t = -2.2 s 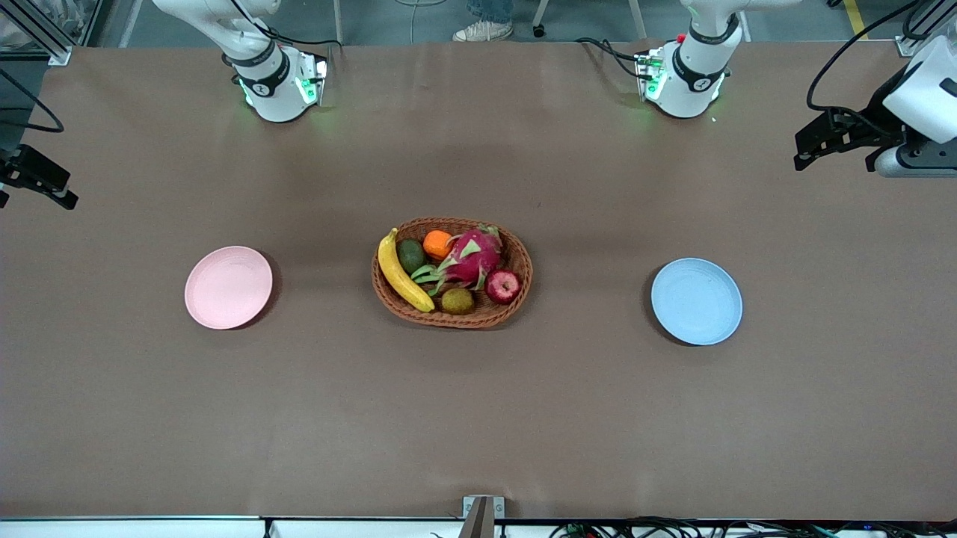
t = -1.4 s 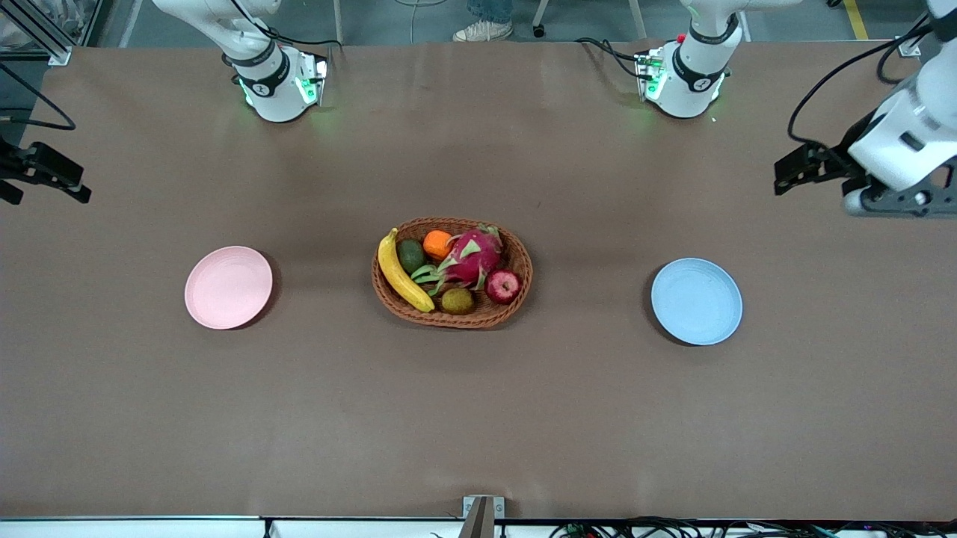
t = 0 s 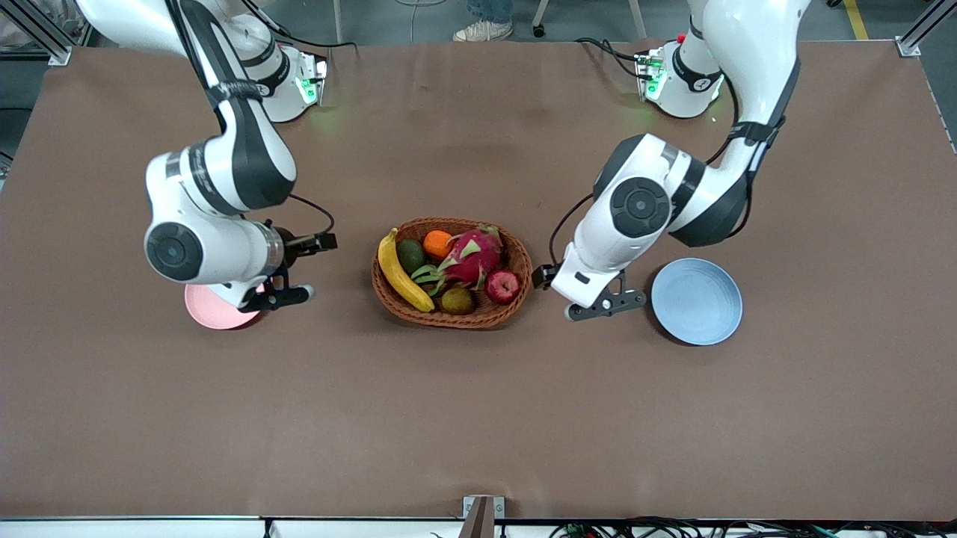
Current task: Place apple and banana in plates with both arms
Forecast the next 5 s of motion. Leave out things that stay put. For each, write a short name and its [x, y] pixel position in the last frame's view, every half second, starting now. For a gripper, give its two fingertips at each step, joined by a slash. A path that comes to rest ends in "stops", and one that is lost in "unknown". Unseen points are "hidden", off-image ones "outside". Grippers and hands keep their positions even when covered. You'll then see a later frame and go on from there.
yellow banana: [399, 275] [399, 275] [399, 275] [400, 276] [401, 276] [402, 276] [406, 279] [410, 282] [393, 292] [325, 318] [267, 317]
red apple: [502, 285] [502, 285] [502, 285] hidden hidden hidden [519, 297] [558, 301] [629, 310] [689, 310] [701, 304]
robot's left gripper: [545, 286]/[589, 277] [504, 293]/[542, 275] [489, 297]/[523, 277] [486, 301]/[520, 281] [484, 302]/[517, 281] [483, 297]/[509, 280] [486, 299]/[512, 281] [539, 310]/[566, 288] [620, 318]/[650, 297] [679, 320]/[711, 302] [698, 312]/[728, 297]
robot's right gripper: [287, 253]/[330, 245] [350, 246]/[391, 243] [360, 240]/[395, 242] [374, 231]/[404, 239] [376, 231]/[404, 239] [380, 230]/[404, 236] [386, 229]/[402, 234] [390, 235]/[395, 236] [384, 239]/[389, 240] [309, 263]/[314, 265] [233, 271]/[237, 273]

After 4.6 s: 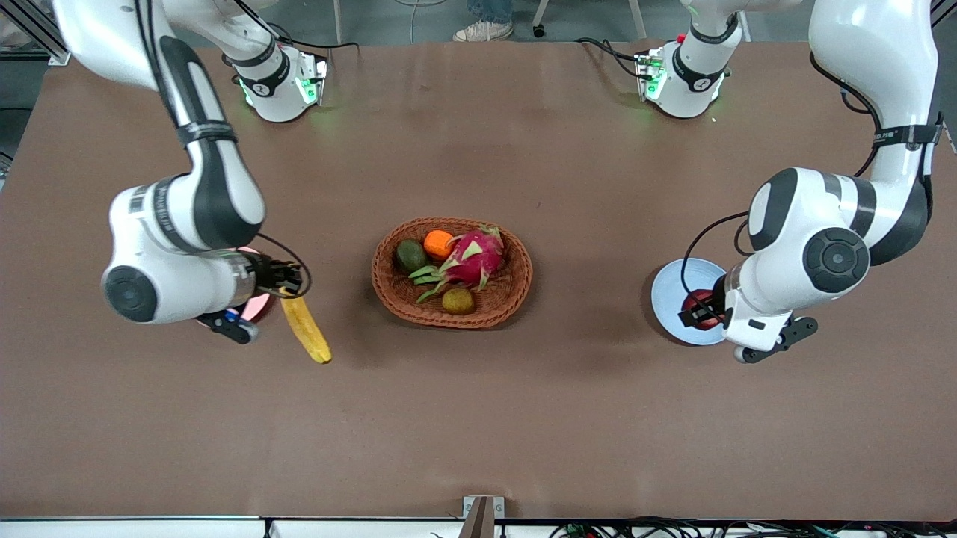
yellow banana: [305, 326] [255, 314] [222, 302] [220, 295] [233, 289] [245, 284] stops
robot's left gripper: [687, 317]/[719, 300] [693, 309]/[722, 295] [689, 305]/[716, 291] [694, 306]/[720, 292] [694, 308]/[719, 294] [690, 309]/[722, 292] [695, 309]/[729, 291] [729, 305]/[772, 288] [781, 263]/[838, 252] [771, 204]/[835, 198] [768, 193]/[828, 189]
robot's right gripper: [293, 266]/[297, 269] [219, 269]/[224, 271] [203, 254]/[207, 256] [195, 251]/[198, 253] [200, 253]/[206, 255] [155, 245]/[185, 253] [87, 253]/[130, 259] [34, 269]/[88, 274] [11, 264]/[74, 266] outside/[63, 237] [14, 216]/[78, 217]

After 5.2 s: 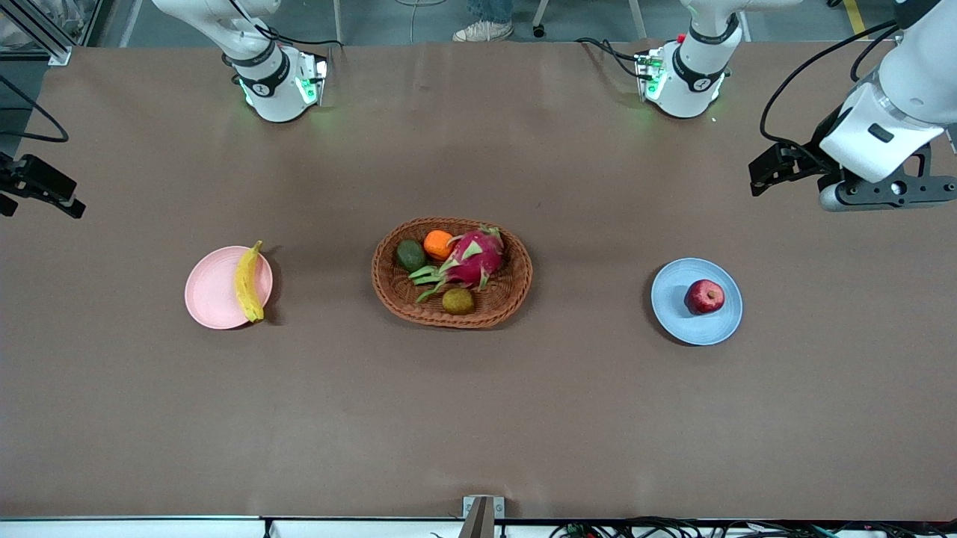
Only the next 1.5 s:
robot's left gripper: [756, 191]/[817, 189] [757, 191]/[818, 190] [779, 180]/[842, 178] [783, 176]/[846, 174]

